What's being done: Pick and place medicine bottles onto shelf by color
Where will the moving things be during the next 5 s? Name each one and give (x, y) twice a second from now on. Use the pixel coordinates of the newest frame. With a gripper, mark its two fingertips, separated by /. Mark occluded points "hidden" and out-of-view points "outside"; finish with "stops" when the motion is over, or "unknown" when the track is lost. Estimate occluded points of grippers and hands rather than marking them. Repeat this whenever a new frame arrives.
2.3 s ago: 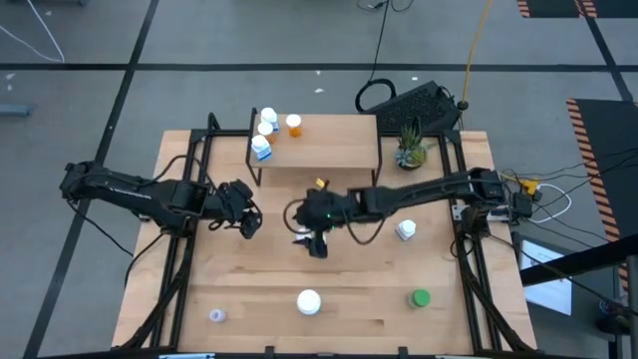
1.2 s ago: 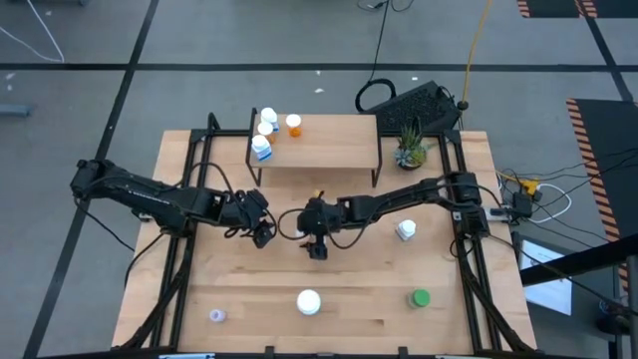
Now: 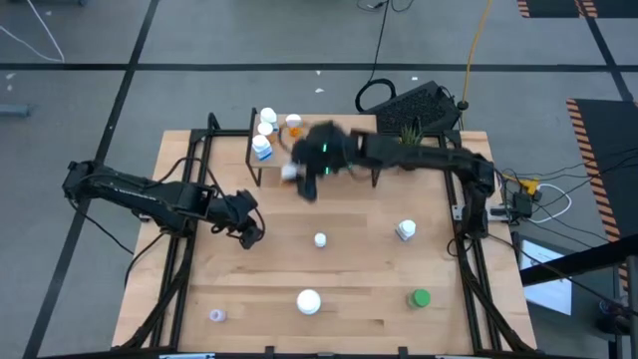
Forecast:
orange bottle with white cap: (289, 175) (291, 141) (291, 137) (292, 140) stops
small white bottle: (320, 240) (320, 240) (320, 240) (320, 240) (320, 240) (320, 240) (320, 240) (322, 239) (321, 237) (315, 184) (315, 163)
robot's left gripper: (257, 224)/(263, 233) (257, 219)/(264, 227) (257, 219)/(265, 226) (257, 219)/(265, 226) (257, 221)/(265, 228) (257, 222)/(264, 230) (257, 220)/(264, 229) (258, 217)/(264, 226) (258, 213)/(265, 221) (258, 207)/(266, 215) (257, 205)/(266, 212)
robot's right gripper: (285, 180)/(287, 167) (285, 144)/(290, 133) (288, 140)/(294, 129) (287, 144)/(294, 129) (289, 139)/(296, 124) (303, 209)/(303, 191) (316, 244)/(317, 227) (319, 246)/(319, 232) (317, 242)/(316, 232) (311, 187)/(312, 178) (311, 131)/(313, 122)

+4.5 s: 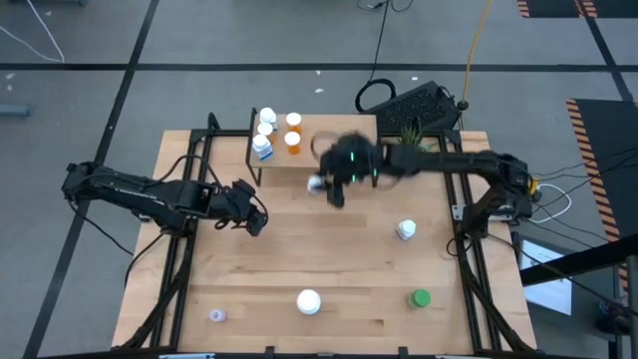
small white bottle: (315, 184) (315, 163) (316, 142) (316, 125) stops
large white bottle: (309, 302) (309, 302) (309, 302) (309, 302) (309, 302) (309, 302) (309, 302) (309, 301) (310, 274) (314, 207) (316, 155)
robot's left gripper: (258, 207)/(266, 215) (257, 205)/(266, 212) (257, 201)/(266, 207) (256, 198)/(265, 204) (258, 214)/(263, 224) (260, 225)/(261, 238) (264, 237)/(264, 250) (264, 242)/(264, 256) (264, 246)/(265, 259) (267, 234)/(270, 247) (274, 215)/(279, 226)
robot's right gripper: (311, 187)/(312, 178) (311, 131)/(313, 122) (313, 125)/(315, 117) (311, 123)/(317, 108) (314, 156)/(317, 136) (302, 274)/(295, 248) (303, 315)/(295, 287) (309, 317)/(301, 291) (305, 306)/(299, 289) (304, 239)/(302, 222) (311, 150)/(314, 134)

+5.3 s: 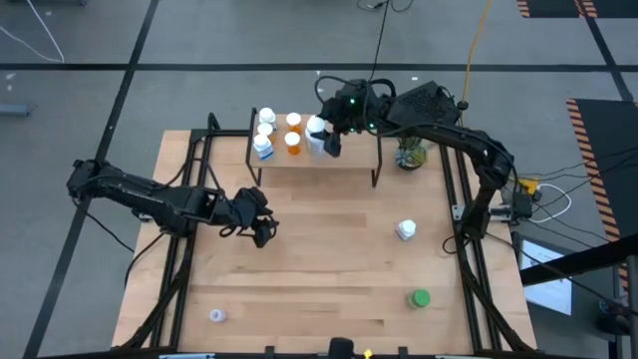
square white bottle with blue label: (406, 230) (406, 230) (406, 230) hidden hidden (399, 231) (396, 227) (386, 222) (359, 222) stops
robot's left gripper: (274, 213)/(279, 223) (273, 213)/(279, 223) (273, 220)/(279, 229) (279, 216)/(284, 226) (286, 211)/(290, 222) (286, 213)/(290, 224) (291, 213)/(296, 223) (297, 217)/(302, 227) (297, 218)/(302, 228) (336, 207)/(340, 227) (354, 211)/(359, 233)
robot's right gripper: (311, 135)/(314, 120) (310, 135)/(316, 118) (318, 137)/(326, 113) (368, 219)/(373, 196) (396, 230)/(411, 218) (400, 229)/(416, 219) (398, 224)/(417, 223) (384, 221)/(401, 226) (358, 221)/(371, 227) stops

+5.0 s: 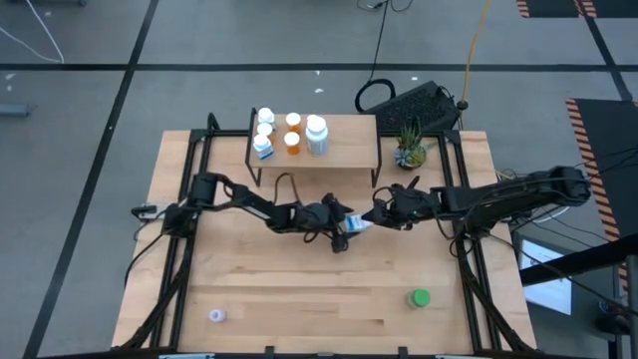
square white bottle with blue label: (358, 223) (358, 220) (359, 196) (356, 187) (353, 177) (356, 168) (355, 139) (350, 124) stops
robot's left gripper: (354, 211)/(359, 233) (353, 213)/(356, 228) (356, 195)/(362, 208) (348, 167)/(354, 184) (348, 168)/(354, 185) (347, 169)/(354, 189) (308, 155)/(320, 180) (292, 156)/(307, 178) (290, 157)/(306, 178) (290, 157)/(306, 178) (268, 157)/(285, 176)
robot's right gripper: (361, 218)/(373, 222) (365, 212)/(377, 217) (367, 191)/(369, 198) (375, 165)/(375, 167) (354, 171)/(358, 171) (354, 170)/(358, 169) (358, 133)/(363, 123) (341, 124)/(343, 113) (344, 126)/(344, 115) (341, 128)/(342, 112) (343, 118)/(349, 97)

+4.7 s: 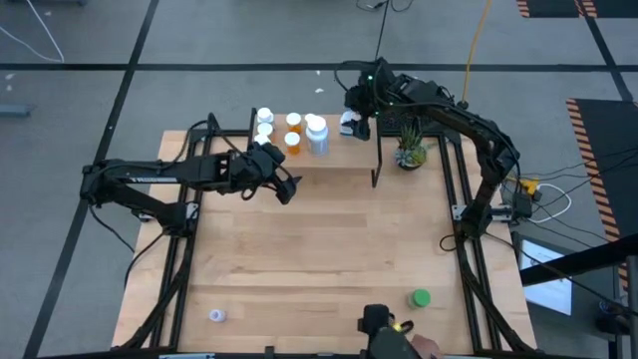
small lavender bottle: (217, 316) (217, 316) (217, 316) (217, 316) (217, 316) hidden hidden hidden (290, 245) (297, 243) (298, 243)
robot's left gripper: (286, 156)/(303, 176) (266, 163)/(281, 183) (235, 228)/(247, 250) (220, 294)/(212, 315) (219, 306)/(210, 326) (228, 303)/(223, 316) (259, 273)/(257, 284) (284, 248)/(284, 259) (277, 245)/(278, 262) (294, 237)/(293, 254) (301, 239)/(300, 256)
robot's right gripper: (341, 124)/(344, 105) (336, 138)/(342, 116) (299, 222)/(302, 199) (290, 245)/(294, 223) (290, 246)/(294, 225) (290, 246)/(295, 225) (293, 241)/(299, 220) (315, 233)/(324, 214) (314, 238)/(321, 219) (314, 238)/(321, 222) (319, 245)/(325, 227)

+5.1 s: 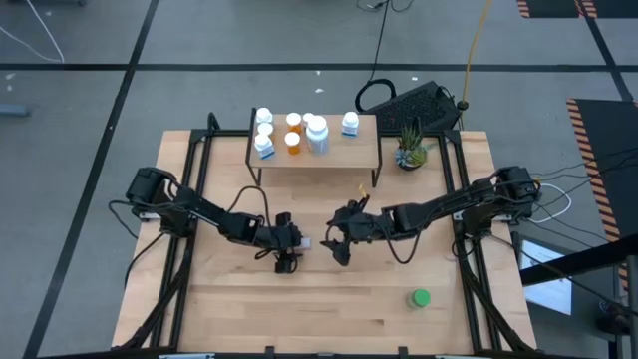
small lavender bottle: (298, 243) (299, 240) (314, 219) (312, 207) (311, 194) (311, 189) (312, 186) (325, 171) (342, 151) (349, 145) (351, 147)
robot's left gripper: (301, 240)/(300, 256) (302, 238)/(303, 246) (319, 218)/(320, 226) (318, 194)/(317, 205) (317, 189)/(315, 199) (317, 186)/(316, 196) (318, 187)/(318, 198) (314, 185)/(320, 201) (293, 200)/(306, 212) (298, 186)/(310, 197) (299, 187)/(311, 195)
robot's right gripper: (320, 242)/(326, 224) (314, 240)/(319, 222) (315, 191)/(319, 172) (333, 171)/(334, 155) (327, 186)/(328, 168) (312, 197)/(313, 178) (312, 190)/(312, 180) (312, 181)/(314, 172) (338, 147)/(343, 139) (345, 144)/(350, 137) (345, 151)/(353, 139)

